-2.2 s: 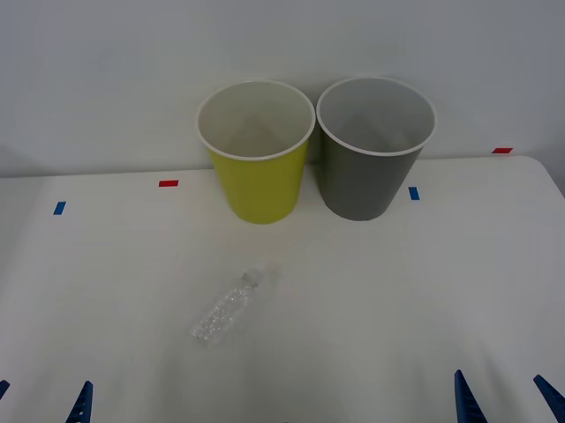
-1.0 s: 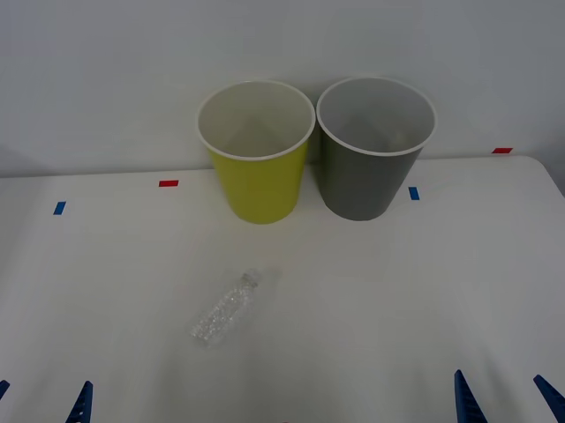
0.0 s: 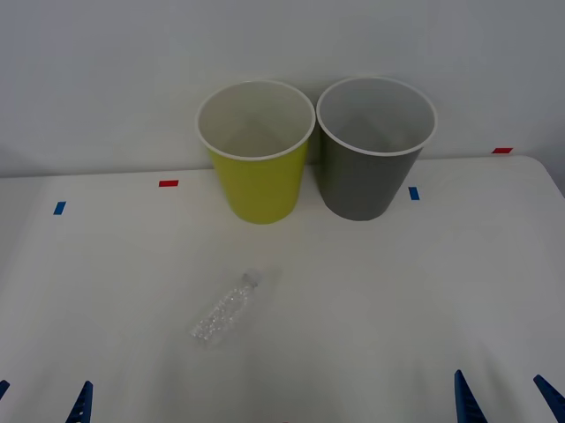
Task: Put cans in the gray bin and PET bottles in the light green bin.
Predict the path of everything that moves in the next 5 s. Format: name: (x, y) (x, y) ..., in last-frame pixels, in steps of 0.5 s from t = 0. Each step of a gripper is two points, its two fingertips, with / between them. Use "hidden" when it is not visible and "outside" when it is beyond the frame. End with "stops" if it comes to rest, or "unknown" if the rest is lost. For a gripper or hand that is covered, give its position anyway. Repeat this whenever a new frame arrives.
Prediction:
robot's left gripper: (84, 387)/(8, 385) (84, 387)/(8, 385) (90, 395)/(16, 397) (112, 387)/(45, 369) (134, 367)/(75, 338) (146, 340)/(90, 310) (162, 328)/(109, 299) (174, 324)/(124, 291) (188, 320)/(138, 287) (218, 327)/(169, 294) (235, 323)/(191, 284)

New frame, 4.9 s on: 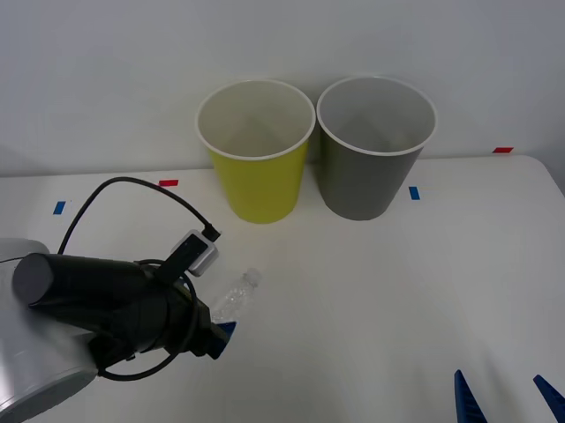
robot's left gripper: (232, 324)/(187, 284) (251, 323)/(206, 284) (257, 321)/(216, 279) (256, 323)/(214, 286) (259, 324)/(216, 289) (258, 321)/(215, 289) (258, 324)/(215, 293) (254, 319)/(212, 287) (252, 323)/(216, 294) (235, 311)/(230, 307) (236, 308)/(233, 306)

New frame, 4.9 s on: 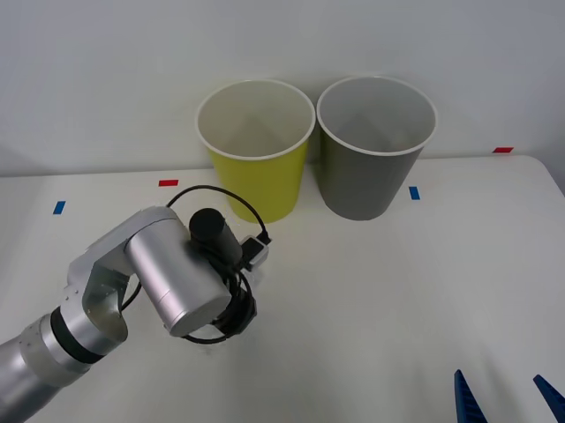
clear plastic PET bottle: (229, 307) (230, 276) (227, 252) (220, 216) (205, 168) (187, 119) (202, 71) (225, 32) (247, 24) (256, 25) (261, 30)
robot's left gripper: (236, 310)/(233, 308) (241, 273)/(238, 271) (241, 254)/(239, 251) (237, 219)/(234, 216) (227, 168)/(223, 165) (207, 118)/(203, 115) (207, 76)/(202, 74) (242, 17)/(237, 14) (261, 13)/(257, 11) (268, 14)/(264, 13) (274, 18)/(270, 17)

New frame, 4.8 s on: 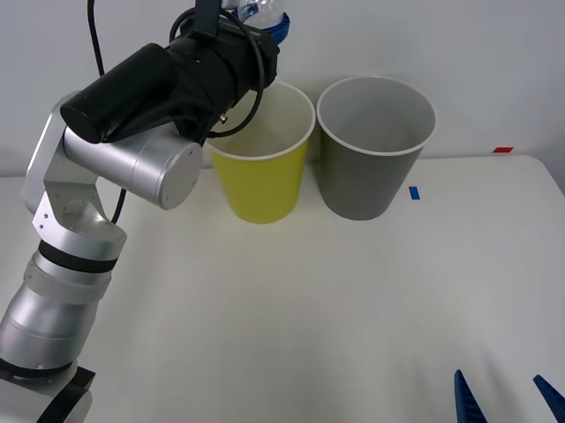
robot's left gripper: (273, 17)/(269, 16) (272, 22)/(268, 21) (291, 30)/(248, 15) (304, 35)/(241, 14) (298, 38)/(234, 14) (227, 40)/(154, 14) (165, 73)/(87, 53) (119, 135)/(40, 123) (96, 166)/(15, 157) (97, 218)/(22, 213) (92, 275)/(14, 270)

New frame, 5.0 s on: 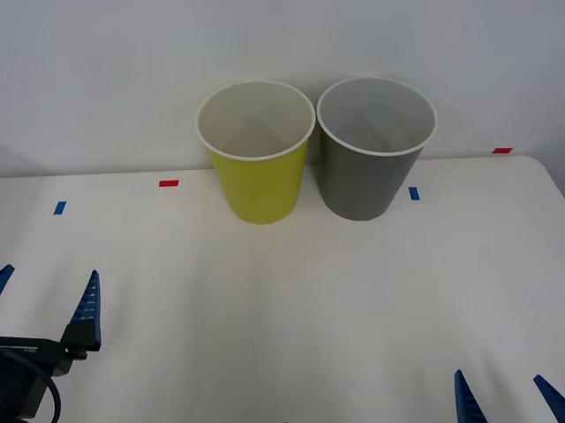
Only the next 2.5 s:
robot's left gripper: (92, 275)/(14, 270) (86, 337)/(4, 331) (87, 352)/(6, 346) stops

